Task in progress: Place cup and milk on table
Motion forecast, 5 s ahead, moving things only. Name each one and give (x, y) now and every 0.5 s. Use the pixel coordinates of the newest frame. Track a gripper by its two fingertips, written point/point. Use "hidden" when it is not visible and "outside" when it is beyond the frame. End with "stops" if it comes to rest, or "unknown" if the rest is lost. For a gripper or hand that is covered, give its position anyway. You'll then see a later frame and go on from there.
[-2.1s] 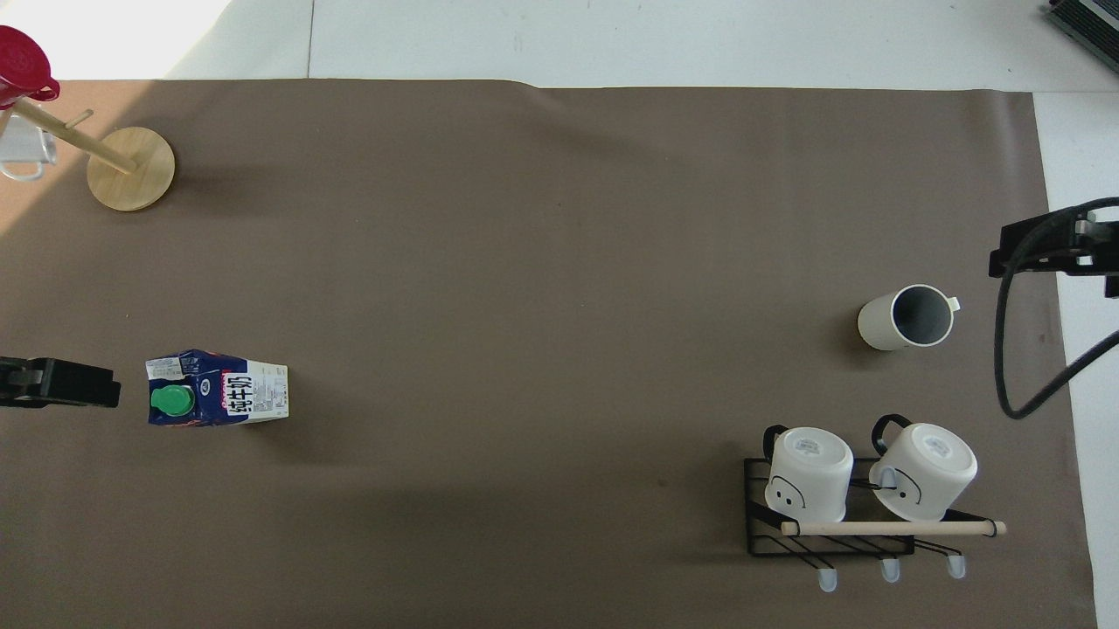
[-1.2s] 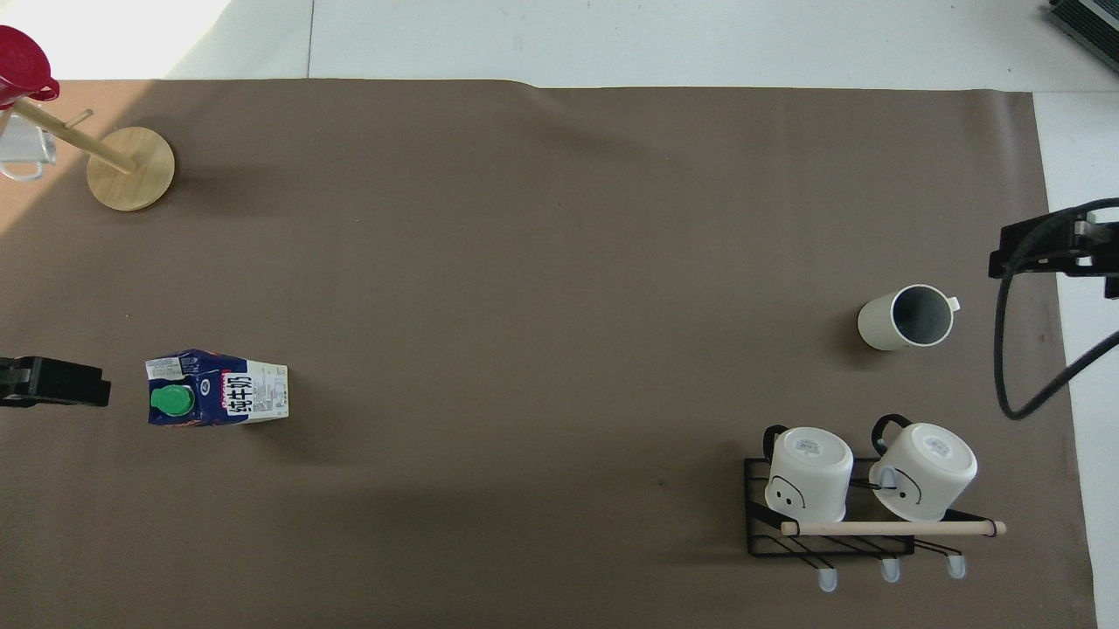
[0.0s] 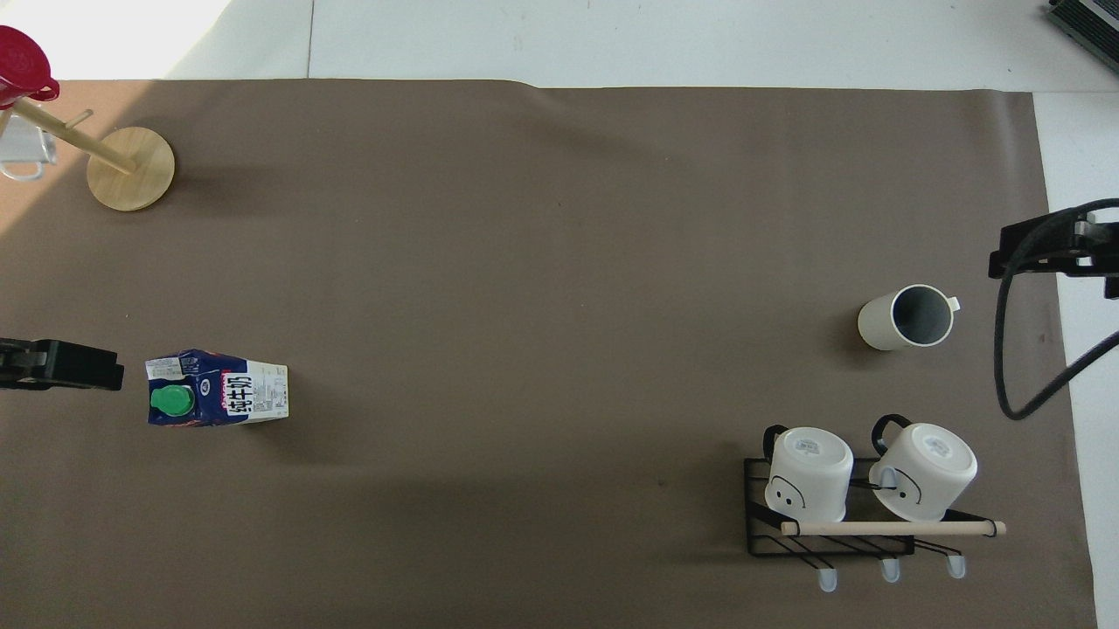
robot's left gripper: (108, 375)/(2, 376) (112, 371)/(7, 371) (114, 371)/(9, 371) (115, 371)/(10, 371) (111, 371)/(6, 371) (108, 370)/(2, 371) (105, 370)/outside (105, 370)/outside (105, 370)/outside (113, 378)/(10, 379) (150, 384)/(55, 385)
robot's right gripper: (1111, 283)/(1000, 264) (1111, 283)/(1000, 264) (1111, 283)/(1000, 264) (1111, 283)/(1000, 264) outside/(1012, 258) (1084, 255)/(984, 239) (1022, 265)/(938, 261) (1000, 293)/(926, 289) (994, 302)/(923, 297) (977, 311)/(914, 308) (957, 312)/(923, 311)

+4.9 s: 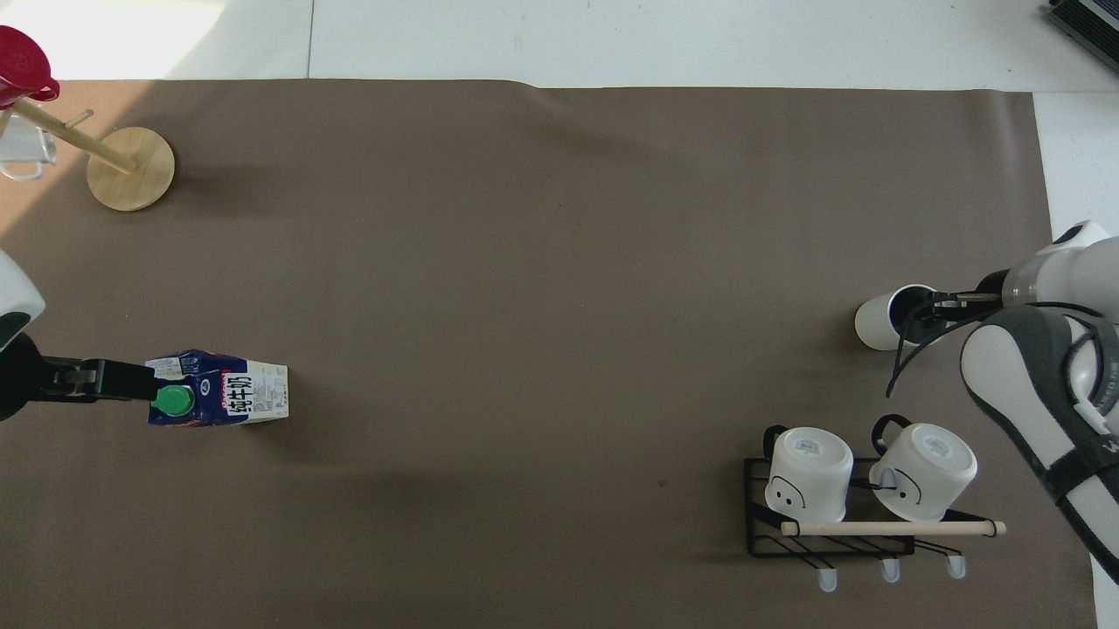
white cup with grey interior: (904, 318) (902, 316) (898, 282) (785, 249) (679, 269) (591, 312) (545, 350) (540, 365) stops
blue milk carton with green cap: (217, 388) (217, 388) (217, 388) (217, 388) (217, 388) (217, 388) (217, 388) (215, 387) (208, 381) (227, 375) (286, 373)
robot's left gripper: (144, 386)/(48, 388) (190, 376)/(105, 377) (203, 380)/(121, 381) (217, 378)/(139, 379) (218, 367)/(140, 363) (222, 375)/(146, 369) (216, 376)/(161, 372) (211, 378)/(169, 374) (203, 372)/(161, 368) (212, 361)/(167, 360) (287, 360)/(239, 362)
robot's right gripper: (961, 312)/(920, 310) (939, 314)/(937, 314) (939, 282)/(936, 282) (822, 254)/(818, 253) (715, 281)/(712, 280) (623, 326)/(621, 324) (573, 366)/(570, 365) (570, 376)/(566, 374) (591, 387)/(545, 363) (643, 352)/(577, 320) (834, 305)/(755, 281)

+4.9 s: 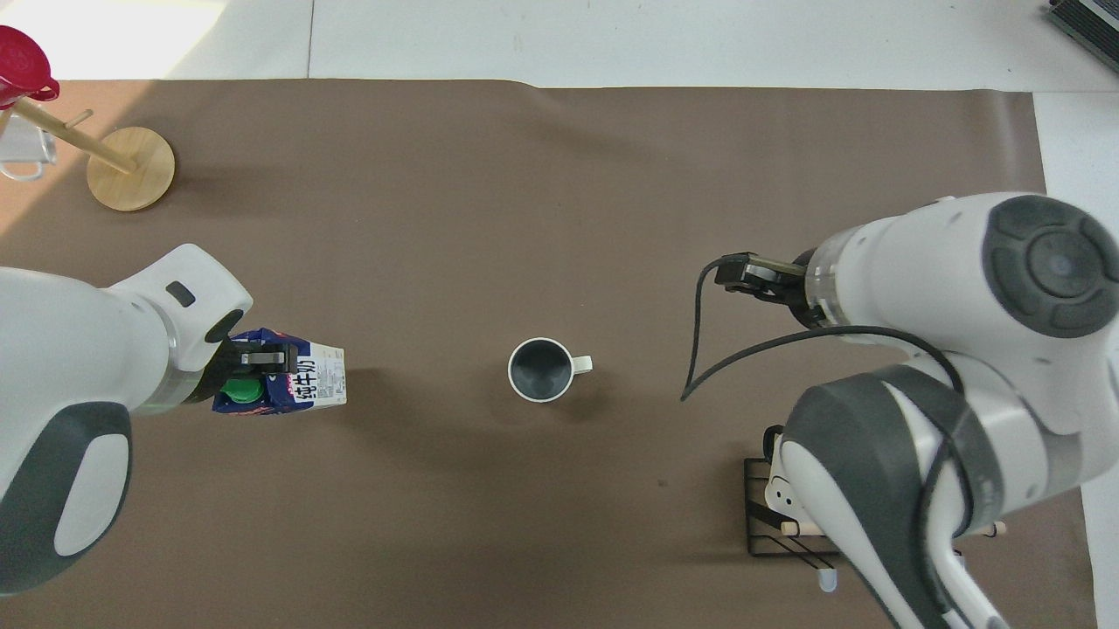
blue milk carton with green cap: (280, 372) (332, 376) (411, 377) (430, 381) (435, 386) (432, 376) stops
robot's left gripper: (280, 359)/(232, 362) (336, 362)/(288, 367) (418, 360)/(373, 368) (438, 363)/(396, 370) (444, 371)/(401, 377) (448, 367)/(396, 376) (457, 360)/(383, 372) (394, 347)/(306, 359) (209, 320)/(107, 325) (101, 340)/outside (74, 352)/outside
robot's right gripper: (808, 307)/(730, 282) (964, 315)/(871, 302) (1054, 308)/(949, 301) (1065, 298)/(959, 292) (1071, 296)/(965, 290) (1091, 297)/(984, 288) (1091, 297)/(984, 288) (1091, 297)/(984, 289) (1099, 307)/(991, 298) (1117, 306)/(1007, 296) outside/(1007, 292)

